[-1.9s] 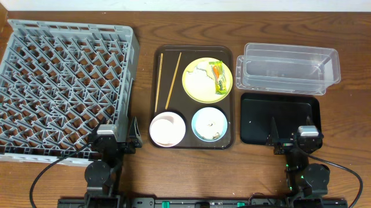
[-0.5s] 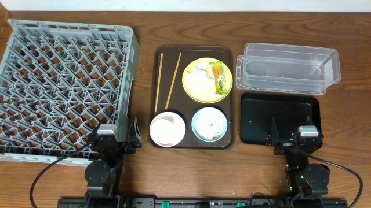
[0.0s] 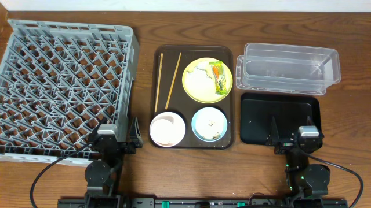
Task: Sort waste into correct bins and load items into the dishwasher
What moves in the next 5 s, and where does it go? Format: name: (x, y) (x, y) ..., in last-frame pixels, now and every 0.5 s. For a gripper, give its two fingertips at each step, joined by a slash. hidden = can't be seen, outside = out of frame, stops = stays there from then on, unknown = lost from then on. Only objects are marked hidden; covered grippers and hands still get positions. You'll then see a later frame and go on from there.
crumpled white napkin: (201, 71) (201, 71) (201, 71) (201, 71) (201, 71) hidden hidden (266, 69) stops
green and yellow snack wrapper: (219, 77) (219, 77) (219, 77) (219, 77) (219, 77) (219, 77) (219, 77) (219, 77) (219, 78) (220, 79) (273, 62)
left gripper: (104, 117)/(136, 117) (110, 113)/(143, 116) (116, 92)/(146, 94) (145, 99)/(151, 97) stops
right gripper: (273, 117)/(308, 117) (262, 118)/(297, 110) (258, 99)/(281, 95) (228, 88)/(233, 85) (197, 84)/(195, 70) (201, 79)/(198, 73) (240, 70)/(240, 63) (249, 66)/(248, 54) (209, 80)/(209, 70) (213, 82)/(220, 79) (268, 63)/(274, 62)

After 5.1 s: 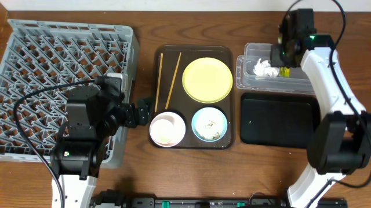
green and yellow snack wrapper: (283, 59) (286, 64) (288, 65) (293, 70) stops
white cup: (163, 131) (163, 131) (163, 131) (163, 131) (163, 131) (163, 131) (159, 132) (159, 132) (159, 132) (166, 117) (174, 101)
left gripper: (145, 101)/(151, 98) (145, 101)/(151, 98) (145, 101)/(151, 98) (145, 101)/(151, 98) (145, 101)/(151, 98) (148, 113)/(152, 106) (119, 122)/(121, 116) (121, 122)/(122, 116) (123, 122)/(124, 115) (141, 107)/(141, 104) (160, 92)/(157, 93)
right gripper: (279, 60)/(285, 59) (264, 62)/(264, 50) (268, 64)/(268, 51) (292, 67)/(293, 56) (247, 70)/(245, 61) (183, 112)/(179, 102) (170, 127)/(175, 125) (173, 122)/(178, 120) (165, 132)/(171, 129) (174, 113)/(178, 110) (183, 95)/(185, 91)

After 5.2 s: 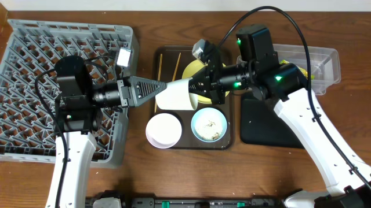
white cup: (177, 95) (175, 93) (171, 92) (173, 90) hidden hidden hidden hidden hidden (67, 142) (67, 142)
left gripper: (167, 86)/(164, 88) (170, 92)/(166, 93) (170, 93)/(165, 94) (171, 93)/(166, 94) (153, 102)/(150, 101) (131, 114)/(131, 110) (109, 126)/(112, 118) (91, 125)/(95, 117) (74, 122)/(78, 112) (57, 118)/(61, 107) (119, 111)/(118, 101)
right gripper: (187, 88)/(188, 83) (186, 86)/(187, 81) (182, 84)/(183, 80) (188, 87)/(187, 78) (192, 86)/(194, 74) (195, 83)/(202, 70) (198, 79)/(209, 65) (200, 80)/(212, 66) (201, 81)/(214, 67) (202, 83)/(215, 69) (203, 90)/(207, 81)

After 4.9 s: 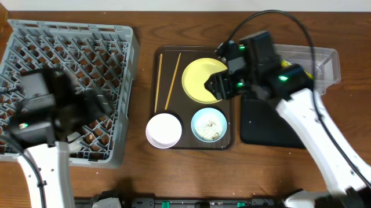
light blue bowl: (209, 124) (209, 124) (210, 124) (214, 121) (226, 102) (250, 106) (263, 108) (265, 107) (262, 111) (250, 113) (222, 122)
rice and food scraps: (209, 126) (209, 126) (210, 126) (214, 123) (226, 104) (255, 116) (270, 123) stops
left gripper: (107, 111)/(105, 98) (137, 111)/(137, 105) stops
right gripper: (205, 86)/(213, 77) (196, 105)/(199, 96) (188, 126)/(197, 122) (195, 124)/(202, 121) (211, 105)/(217, 103) (241, 105)/(246, 107) (258, 105)/(261, 109) (261, 106)/(263, 110) (257, 108)/(260, 112) (243, 112)/(247, 115) (208, 126)/(213, 124)

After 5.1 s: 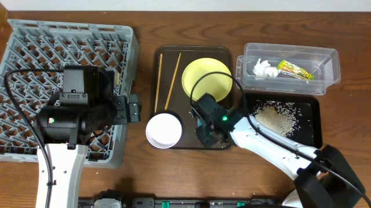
right gripper: (199, 129)/(204, 127) (205, 106)/(210, 99) (218, 89)/(218, 78) (215, 90)/(215, 78) (211, 94)/(209, 78) (212, 94)/(210, 78) (225, 97)/(223, 79) (261, 98)/(273, 87) (284, 106)/(319, 105) (276, 118)/(311, 118) (272, 117)/(308, 117)

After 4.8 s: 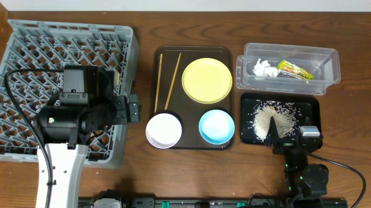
wooden chopstick: (173, 81) (173, 81) (173, 81) (173, 81) (171, 80) (166, 78) (114, 56) hidden hidden hidden hidden
wooden chopstick: (159, 83) (159, 83) (159, 83) (159, 83) (159, 83) (159, 83) (159, 83) (159, 83) (159, 83) (156, 79) (152, 74)
left gripper: (138, 112)/(138, 105) (138, 112)/(138, 105) (147, 101)/(149, 96) (162, 85)/(170, 84) (165, 85)/(172, 87) (163, 85)/(167, 86) (111, 72)/(115, 73) (133, 78)/(143, 80) (150, 81)/(158, 83) (154, 80)/(161, 82) (150, 77)/(155, 77)

